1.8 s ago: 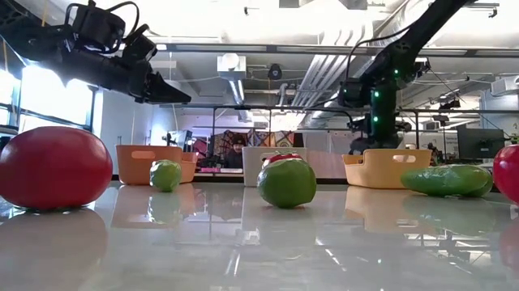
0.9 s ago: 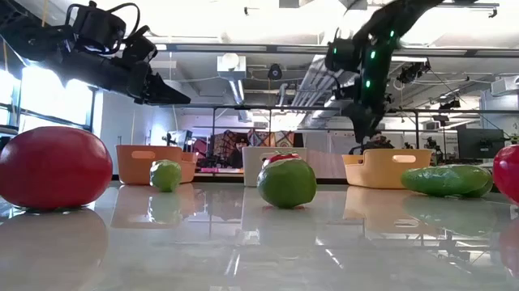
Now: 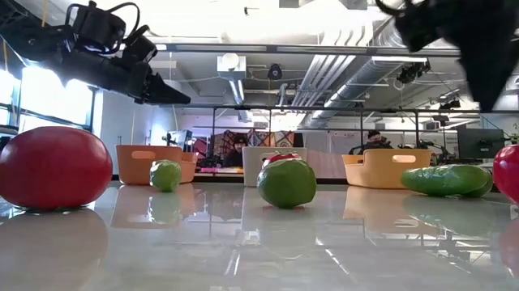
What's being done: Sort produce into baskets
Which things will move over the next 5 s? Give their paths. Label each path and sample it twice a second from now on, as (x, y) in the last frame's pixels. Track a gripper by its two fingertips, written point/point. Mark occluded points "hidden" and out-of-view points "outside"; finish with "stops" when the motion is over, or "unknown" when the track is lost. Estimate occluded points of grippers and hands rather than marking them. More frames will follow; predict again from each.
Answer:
small red tomato: (513, 174) (513, 174) (513, 174) (513, 174) (474, 165) (307, 123) (225, 103) (182, 107) (177, 121) (174, 133) (170, 144)
robot's left gripper: (191, 100)/(191, 100) (191, 101)/(191, 101) (190, 104)/(190, 104) (190, 104)/(190, 104) (183, 99)/(183, 99) (179, 95)/(179, 95) (160, 64)/(160, 64) (138, 43)/(138, 43) (139, 45)/(139, 45) (141, 51)/(141, 51) (141, 52)/(141, 52)
robot's right gripper: (484, 103)/(491, 113) outside outside outside outside/(495, 155) (303, 120)/(304, 119) (218, 100)/(229, 100) (169, 104)/(185, 104) (170, 116)/(184, 118) (169, 133)/(183, 136) (163, 140)/(178, 144)

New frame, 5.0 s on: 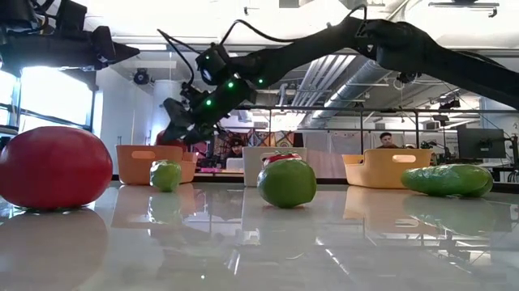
small red tomato: (170, 144) (163, 150) (156, 157) (151, 162) hidden hidden hidden hidden hidden hidden hidden
robot's left gripper: (141, 52)/(141, 52) (141, 52)/(141, 52) (141, 52)/(141, 52) (141, 52)/(141, 52) (141, 55)/(141, 55) (142, 56)/(142, 56) (142, 57)/(142, 57) (142, 56)/(142, 56) (147, 57)/(147, 57) (155, 71)/(155, 71) (160, 81)/(160, 81)
robot's right gripper: (163, 140)/(178, 144) (161, 144)/(178, 148) (161, 145)/(181, 149) (162, 146)/(181, 150) (167, 132)/(168, 132) (156, 133)/(156, 133) (159, 139)/(159, 139) (169, 130)/(169, 130) (233, 120)/(233, 120) (271, 105)/(271, 105) (268, 108)/(268, 108)

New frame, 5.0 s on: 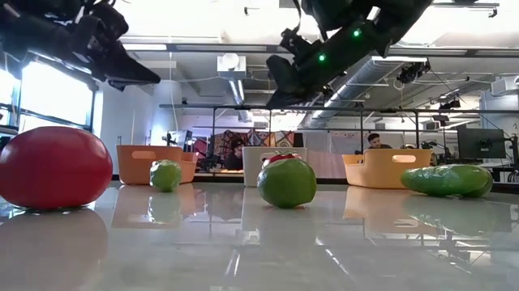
robot's left gripper: (160, 81)/(160, 81) (160, 94)/(160, 94) (146, 95)/(146, 95) (57, 63)/(57, 63) outside outside outside outside outside outside (13, 170)/outside
robot's right gripper: (268, 108)/(268, 108) (273, 117)/(273, 117) (267, 113)/(267, 113) (273, 105)/(273, 105) (277, 111)/(277, 111) (276, 117)/(276, 117) (277, 120)/(277, 120) (274, 124)/(274, 124) stops

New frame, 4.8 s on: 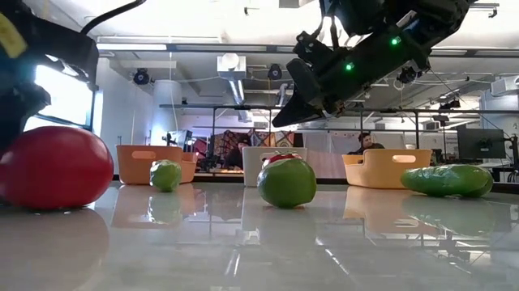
green lime: hidden hidden hidden hidden (101, 43) (138, 6) (151, 20) (164, 33) (201, 63) (288, 109) (348, 131)
robot's left gripper: (3, 170)/outside (21, 169)/(2, 170) (29, 187)/(11, 194) (37, 166)/(22, 167) (106, 62)/(95, 38) (141, 20)/outside (150, 12)/outside (177, 34)/outside (194, 87)/(174, 61) (209, 98)/(203, 84) (216, 105)/(215, 95)
robot's right gripper: (273, 125)/(273, 125) (273, 125)/(273, 125) (273, 125)/(273, 125) (261, 110)/(261, 110) outside/(231, 2) outside outside outside (203, 44)/(207, 46) (286, 107)/(290, 105) (349, 126)/(353, 124)

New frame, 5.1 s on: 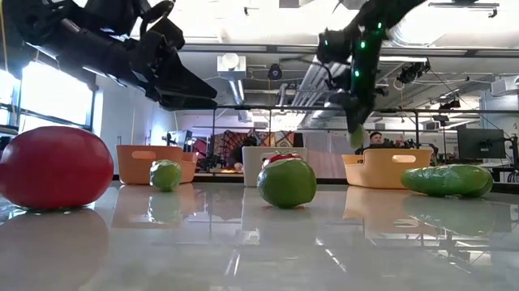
green lime: (358, 135) (358, 157) hidden hidden hidden hidden hidden hidden hidden hidden hidden
green cucumber: (444, 180) (444, 180) (444, 180) (444, 180) (444, 180) (444, 180) (444, 180) (454, 182) (357, 141) (268, 120) (264, 142)
robot's left gripper: (217, 106)/(216, 96) (219, 105)/(220, 97) (220, 103)/(222, 96) (216, 107)/(222, 101) (219, 106)/(219, 105) (218, 107)/(218, 107) (207, 117)/(207, 117) (208, 117)/(208, 117) (203, 119)/(203, 119) (195, 122)/(195, 122) (195, 122)/(195, 122)
robot's right gripper: (351, 132)/(356, 130) (354, 157)/(359, 155) (356, 164)/(364, 161) (350, 153)/(362, 148) (349, 115)/(352, 115) (380, 128)/(396, 126) (402, 162)/(426, 155) (413, 193)/(437, 187) (348, 154)/(359, 156) (256, 111)/(265, 117) (256, 139)/(264, 143)

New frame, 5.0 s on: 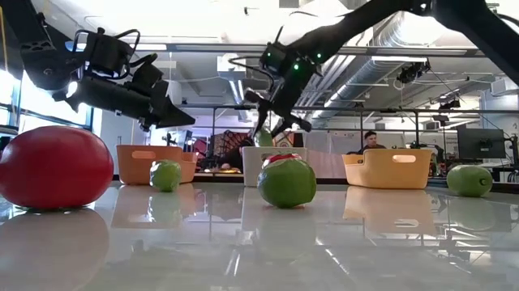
white basket: (274, 167) (274, 167) (274, 167) (274, 167) (277, 167) (285, 167) (293, 167) stops
robot's left gripper: (195, 122)/(195, 122) (195, 122)/(195, 122) (195, 122)/(195, 122) (195, 123)/(195, 123) (194, 123)/(194, 122) (193, 124)/(193, 124) (196, 132)/(196, 132) (182, 126)/(182, 126) (182, 155)/(182, 155) (169, 159)/(169, 159) (170, 140)/(170, 140)
robot's right gripper: (255, 137)/(264, 142) (263, 148)/(272, 152) (260, 159)/(275, 165) (260, 144)/(267, 146) (254, 161)/(254, 161) (278, 161)/(278, 161) (277, 122)/(277, 122) (264, 115)/(264, 115) stops

